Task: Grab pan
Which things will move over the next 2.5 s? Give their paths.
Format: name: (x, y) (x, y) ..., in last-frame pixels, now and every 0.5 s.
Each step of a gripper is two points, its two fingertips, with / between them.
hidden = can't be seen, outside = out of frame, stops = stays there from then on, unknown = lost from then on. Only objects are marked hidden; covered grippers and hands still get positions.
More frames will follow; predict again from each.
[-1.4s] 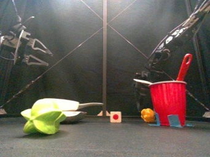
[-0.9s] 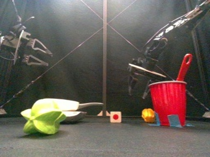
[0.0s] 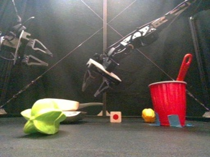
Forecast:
robot's right gripper: (83, 85)/(95, 92) (70, 94)/(84, 99) (67, 101)/(82, 105) (67, 103)/(82, 107) stops

